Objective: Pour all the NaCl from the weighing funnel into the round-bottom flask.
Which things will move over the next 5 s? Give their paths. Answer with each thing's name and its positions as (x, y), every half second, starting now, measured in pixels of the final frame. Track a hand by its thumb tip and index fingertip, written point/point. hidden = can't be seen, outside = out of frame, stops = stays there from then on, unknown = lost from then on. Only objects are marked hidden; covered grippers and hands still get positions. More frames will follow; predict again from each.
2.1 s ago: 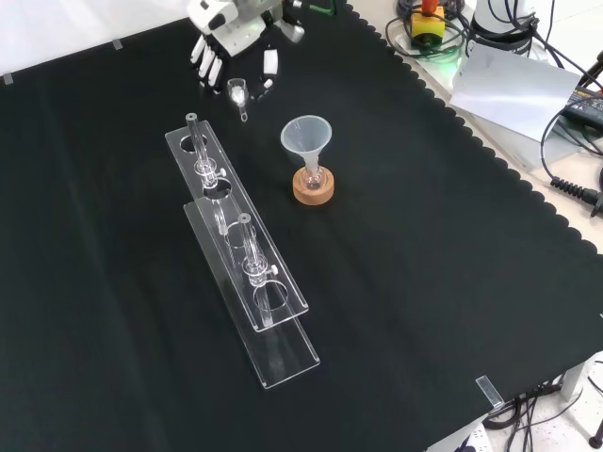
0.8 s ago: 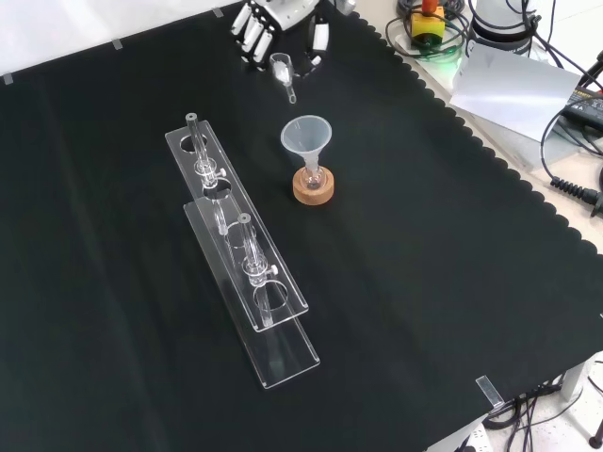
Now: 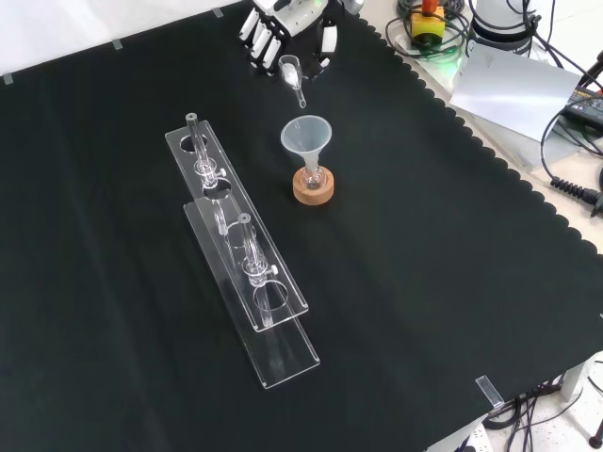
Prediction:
glass weighing funnel: (292, 76) (291, 82) (290, 88) (290, 89) (291, 90) (291, 92) stops
white five-fingered robot hand: (310, 76)/(273, 74) (309, 81)/(273, 81) (308, 85)/(272, 88) (307, 84)/(272, 89) stops

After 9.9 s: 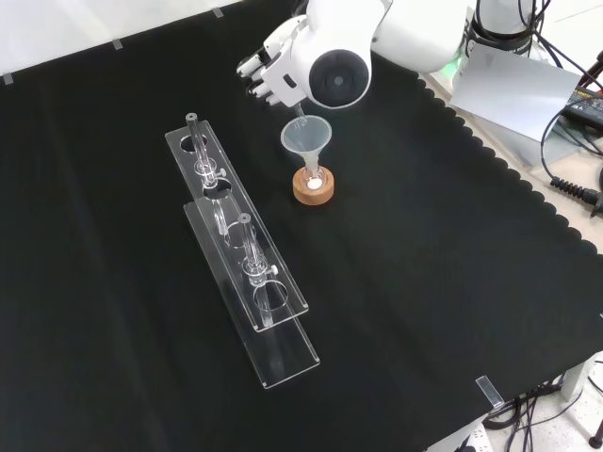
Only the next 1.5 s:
glass weighing funnel: (293, 97) (289, 94) (283, 88) (279, 84)
white five-fingered robot hand: (307, 82)/(276, 94) (305, 80)/(272, 91) (301, 75)/(265, 84) (298, 73)/(261, 80)

